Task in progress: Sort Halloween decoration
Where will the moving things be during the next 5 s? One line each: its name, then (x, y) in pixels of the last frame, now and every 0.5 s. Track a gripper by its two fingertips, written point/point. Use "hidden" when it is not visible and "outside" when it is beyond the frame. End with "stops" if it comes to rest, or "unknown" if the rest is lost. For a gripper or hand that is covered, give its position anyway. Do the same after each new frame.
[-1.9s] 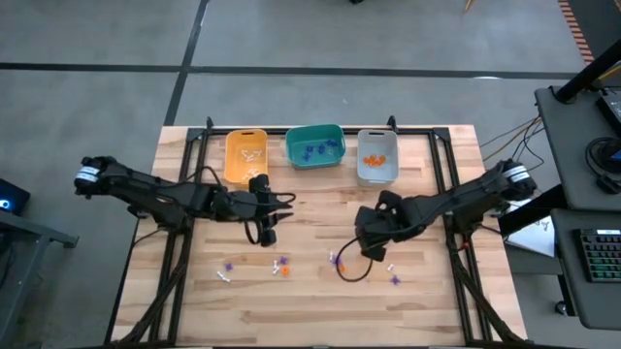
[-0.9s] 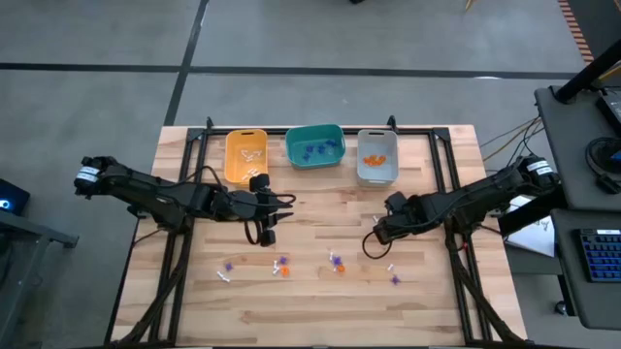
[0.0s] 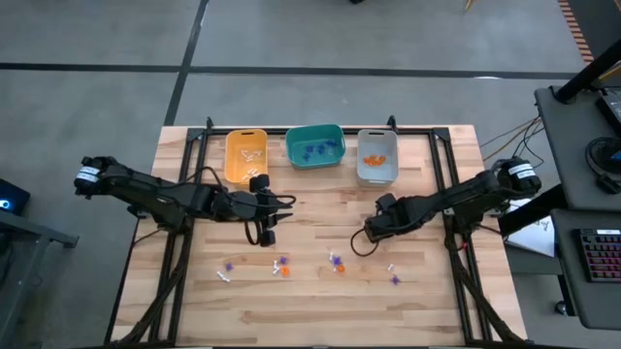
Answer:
robot's right gripper: (382, 225)/(391, 220) (382, 225)/(391, 221) (383, 226)/(392, 222) (383, 228)/(391, 225) (386, 228)/(389, 226) (381, 225)/(383, 223) (368, 180)/(371, 178) (376, 146)/(379, 145) (374, 151)/(377, 149) (369, 148)/(377, 144) (356, 166)/(363, 160)

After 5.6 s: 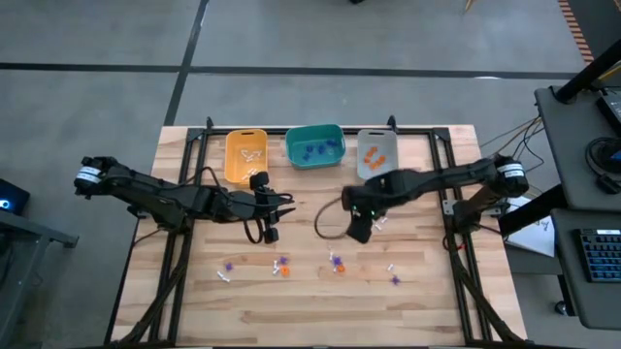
small white bone: (378, 227) hidden hidden hidden hidden hidden hidden (315, 238) (306, 238) stops
robot's left gripper: (294, 202)/(295, 207) (294, 202)/(295, 207) (294, 202)/(295, 207) (294, 202)/(295, 207) (294, 202)/(295, 207) (294, 202)/(295, 207) (299, 215)/(299, 220) (293, 225)/(291, 233) (293, 221)/(291, 235) (309, 226)/(307, 238) (314, 230)/(312, 240)
robot's right gripper: (356, 223)/(360, 215) (377, 234)/(382, 226) (377, 231)/(383, 224) (376, 229)/(380, 223) (377, 229)/(381, 225) (378, 228)/(378, 228) (355, 232)/(355, 232) (313, 235)/(313, 235) (307, 238)/(307, 238) stops

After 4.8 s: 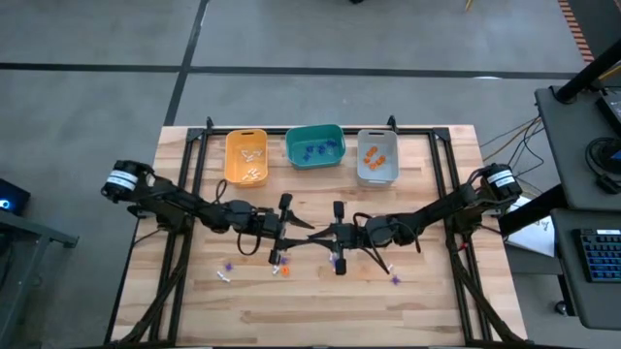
small white bone: (306, 238) (306, 238) (307, 238) hidden hidden hidden hidden hidden hidden (246, 155) (246, 155)
robot's left gripper: (315, 229)/(313, 241) (313, 236)/(313, 236) (313, 236)/(313, 236) (312, 235)/(312, 235) (296, 200)/(296, 200) (249, 151)/(249, 151) (241, 154)/(244, 156) (245, 153)/(250, 156) (270, 171)/(272, 176) (282, 192)/(283, 198) (283, 198)/(284, 204)
robot's right gripper: (307, 238)/(307, 238) (307, 238)/(307, 238) (307, 241)/(307, 236) (309, 241)/(310, 230) (311, 235)/(312, 225) (311, 232)/(312, 223) (311, 229)/(313, 220) (314, 218)/(317, 211) (335, 214)/(339, 209) (366, 213)/(371, 208) (376, 220)/(380, 215)

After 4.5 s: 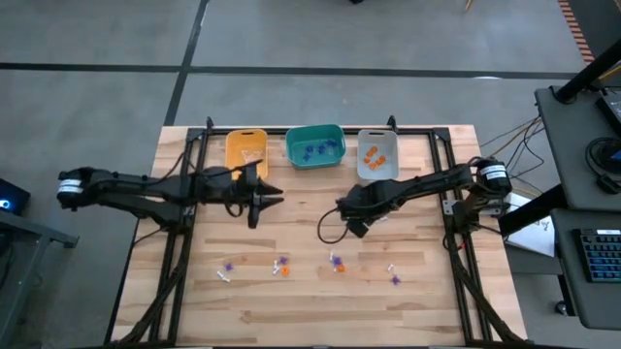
robot's left gripper: (282, 192)/(283, 198) (283, 198)/(284, 204) (284, 197)/(284, 204) (284, 197)/(284, 203) (289, 198)/(289, 204) (286, 206)/(286, 213) (296, 214)/(295, 221) (313, 221)/(312, 227) stops
robot's right gripper: (366, 213)/(371, 208) (376, 220)/(380, 215) (372, 222)/(376, 217) (371, 220)/(371, 220) (345, 218)/(346, 218) (308, 216)/(308, 216) (307, 212)/(307, 212) (307, 217)/(307, 217) (307, 219)/(307, 219) stops

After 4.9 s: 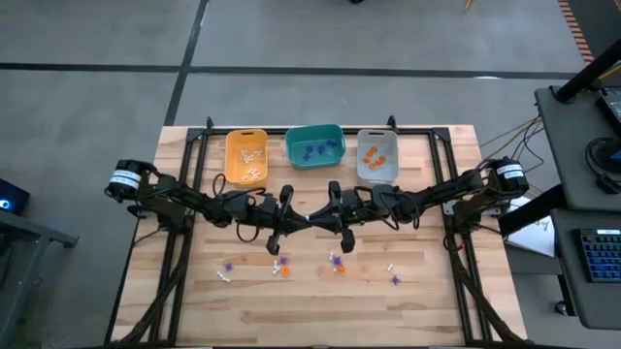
small white bone: (308, 218) (320, 241) (359, 244) hidden hidden hidden hidden hidden hidden (260, 157) (253, 158)
robot's left gripper: (313, 223)/(313, 223) (313, 224)/(313, 224) (312, 228)/(312, 228) (305, 228)/(305, 228) (305, 228)/(305, 228) (305, 228)/(305, 228) (306, 228)/(306, 228) (275, 201)/(275, 201) (252, 182)/(252, 182) (247, 176)/(247, 176) (236, 169)/(236, 169)
robot's right gripper: (308, 222)/(307, 219) (309, 226)/(307, 217) (313, 228)/(313, 223) (368, 241)/(369, 239) (406, 230)/(407, 228) (402, 221)/(405, 215) (401, 222)/(402, 219) (396, 215)/(396, 215) (324, 193)/(324, 193) (268, 161)/(268, 161) (254, 156)/(254, 156)

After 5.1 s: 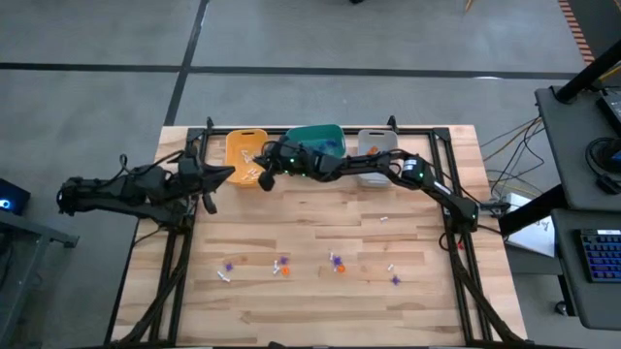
robot's left gripper: (235, 169)/(235, 169) (239, 171)/(239, 171) (251, 191)/(251, 191) (267, 218)/(267, 218) (271, 252)/(271, 252) (279, 258)/(279, 258) (283, 254)/(282, 262) (284, 251)/(284, 258) (284, 254)/(284, 254) (285, 243)/(285, 243) (282, 254)/(282, 254)
robot's right gripper: (254, 158)/(254, 158) (256, 164)/(258, 161) (281, 191)/(283, 185) (334, 237)/(334, 232) (366, 254)/(365, 251) (365, 249)/(364, 246) (358, 250)/(358, 247) (354, 252)/(354, 250) (352, 253)/(352, 250) (348, 253)/(348, 250) (323, 241)/(323, 238)

